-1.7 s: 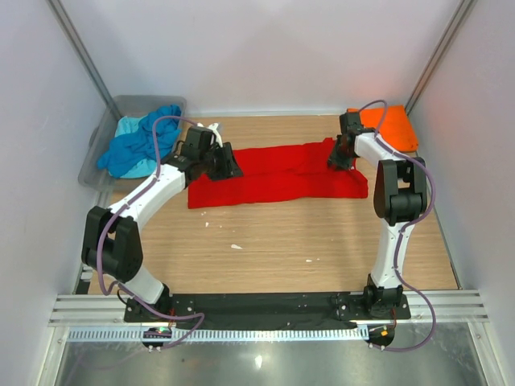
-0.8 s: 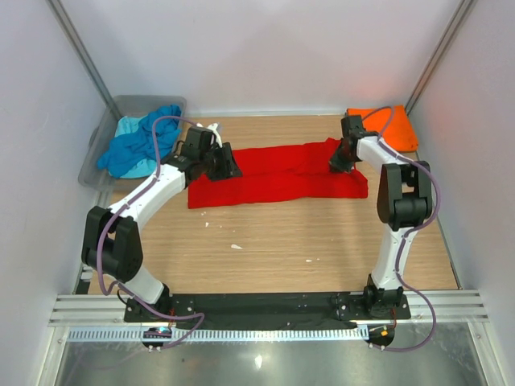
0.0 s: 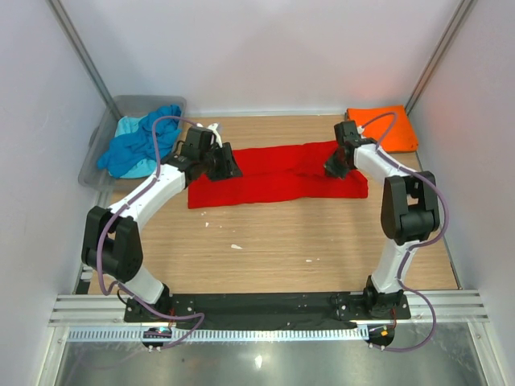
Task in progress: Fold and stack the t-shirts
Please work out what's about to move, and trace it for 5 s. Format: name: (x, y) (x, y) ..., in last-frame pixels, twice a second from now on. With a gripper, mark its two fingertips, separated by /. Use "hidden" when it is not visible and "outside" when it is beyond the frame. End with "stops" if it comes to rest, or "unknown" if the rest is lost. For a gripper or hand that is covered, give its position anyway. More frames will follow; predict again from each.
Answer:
robot's left gripper: (233, 176)/(242, 174) (233, 176)/(242, 174) (234, 178)/(243, 175) (237, 180)/(248, 177) (240, 177)/(251, 174) (239, 178)/(250, 175) (247, 179)/(256, 176) (296, 163)/(297, 163) (299, 168)/(301, 167) (294, 168)/(295, 168) (293, 168)/(295, 168)
robot's right gripper: (328, 175)/(328, 175) (326, 175)/(326, 175) (322, 174)/(322, 174) (318, 181)/(319, 182) (316, 166)/(319, 168) (301, 167)/(305, 169) (310, 159)/(314, 161) (355, 156)/(358, 158) (346, 160)/(350, 162) (345, 162)/(347, 163) (351, 162)/(351, 162)

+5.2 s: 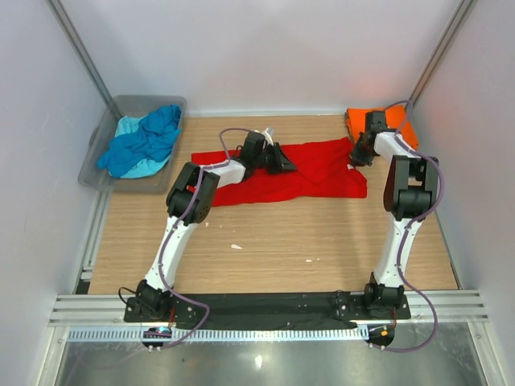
red t-shirt: (278, 173) (278, 173) (278, 173) (278, 173) (278, 173) (278, 173) (276, 173) (275, 174) (264, 185) (259, 192) (257, 194)
robot's left gripper: (293, 168)/(295, 168) (293, 168)/(295, 167) (293, 168)/(295, 167) (293, 168)/(295, 167) (293, 168)/(295, 167) (293, 168)/(295, 167) (280, 165)/(284, 163) (244, 196)/(249, 195) (226, 211)/(231, 210) (215, 224)/(222, 220) (202, 192)/(213, 188)
robot's right gripper: (351, 164)/(352, 164) (344, 157)/(347, 159) (343, 160)/(346, 163) (344, 161)/(344, 161) (349, 162)/(349, 162) (350, 165)/(351, 165) (354, 153)/(358, 156) (352, 167)/(354, 169) (349, 181)/(352, 182) (319, 177)/(322, 179) (321, 186)/(324, 187)

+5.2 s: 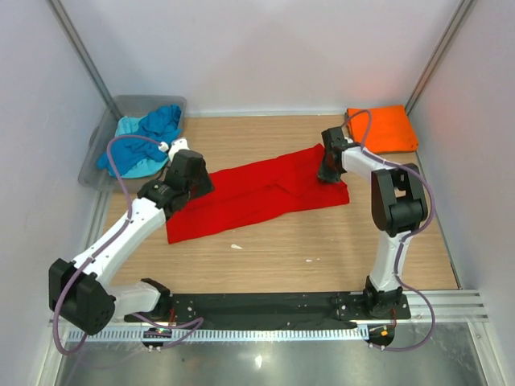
red t-shirt: (257, 194) (272, 179) (272, 180) (270, 182) (269, 183) (269, 183) (269, 182) (273, 175) (271, 179) (268, 187) (261, 191)
robot's left gripper: (200, 187)/(211, 183) (201, 182)/(212, 178) (228, 203)/(234, 202) (221, 232)/(227, 231) (219, 235)/(225, 233) (219, 235)/(225, 233) (218, 235)/(223, 234) (214, 218)/(225, 216) (212, 213)/(220, 212) (199, 236)/(205, 235) (202, 224)/(209, 221)
robot's right gripper: (322, 182)/(325, 183) (329, 148)/(331, 148) (329, 127)/(334, 128) (326, 172)/(327, 172) (326, 176)/(328, 176) (329, 173)/(330, 174) (335, 170)/(337, 170) (333, 150)/(335, 150) (333, 156)/(336, 157) (329, 164)/(335, 167) (328, 159)/(335, 164)

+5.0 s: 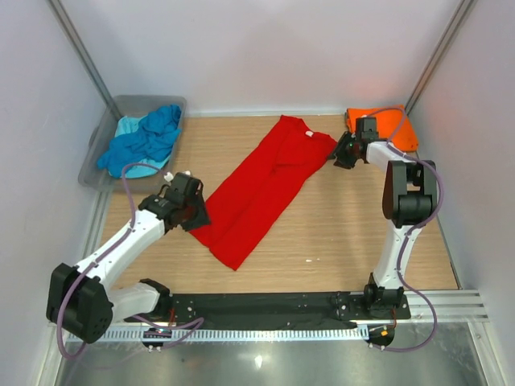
red t-shirt: (261, 191) (258, 191) (270, 182) (271, 184) (274, 196) (271, 203) stops
robot's left gripper: (202, 224)/(210, 221) (209, 210)/(218, 207) (199, 208)/(211, 205) (213, 221)/(217, 220) (231, 252)/(234, 251) (224, 259)/(233, 257) (223, 260)/(234, 259) (220, 262)/(229, 261) (223, 266)/(230, 265) (226, 269)/(233, 267) (232, 271)/(234, 270)
robot's right gripper: (328, 159)/(335, 164) (334, 145)/(335, 146) (331, 128)/(337, 133) (338, 146)/(345, 151) (301, 222)/(310, 225) (301, 260)/(310, 263) (296, 274)/(304, 277) (299, 277)/(303, 278) (301, 279)/(301, 279) (307, 279)/(307, 279) (310, 279)/(310, 279)

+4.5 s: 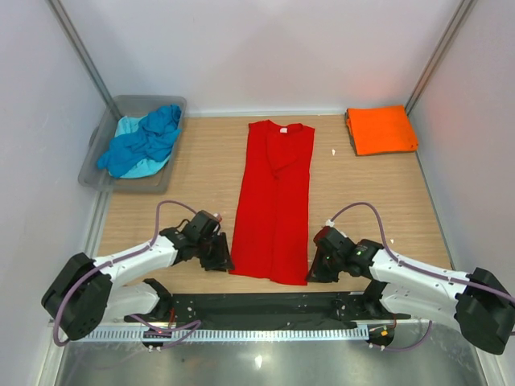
red t-shirt: (274, 203) (274, 203) (274, 203) (274, 202) (275, 190) (276, 176) (276, 172) (276, 169) (276, 166) stops
robot's left gripper: (227, 269)/(233, 267) (232, 271)/(236, 270) (233, 271)/(233, 271) (236, 268)/(236, 268) (243, 236)/(243, 236) (253, 187)/(253, 187) (251, 168)/(251, 168) (250, 166)/(250, 166) (249, 163)/(249, 163) (248, 160)/(248, 160) (237, 156)/(246, 151)
robot's right gripper: (307, 279)/(307, 279) (310, 279)/(310, 279) (310, 278)/(310, 278) (310, 275)/(310, 275) (301, 244)/(301, 244) (305, 197)/(305, 197) (313, 173)/(313, 173) (309, 173)/(309, 173) (310, 166)/(310, 166) (309, 164)/(309, 164) (306, 155)/(314, 157)

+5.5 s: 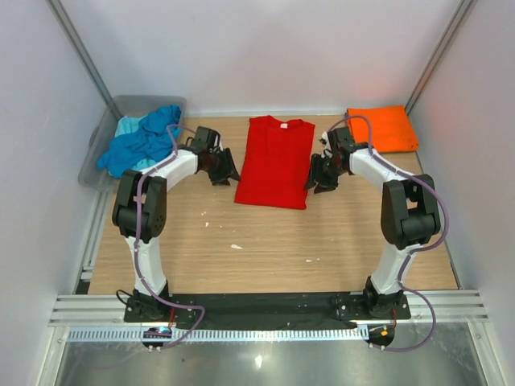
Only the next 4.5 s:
red t-shirt: (275, 162) (275, 163) (275, 163) (275, 163) (275, 163) (276, 167) (277, 170) (278, 172) (278, 172) (280, 187)
robot's left gripper: (231, 183)/(241, 179) (233, 194)/(239, 192) (235, 194)/(239, 193) (236, 194)/(240, 193) (238, 194)/(239, 194) (240, 203)/(240, 203) (235, 220)/(243, 216) (237, 214)/(244, 210) (241, 211)/(243, 209) (243, 224)/(243, 224)
robot's right gripper: (305, 189)/(314, 192) (304, 205)/(308, 206) (305, 204)/(308, 205) (305, 206)/(309, 207) (305, 211)/(305, 211) (311, 220)/(311, 220) (315, 230)/(318, 231) (307, 219)/(316, 225) (307, 215)/(311, 218) (315, 227)/(315, 227)

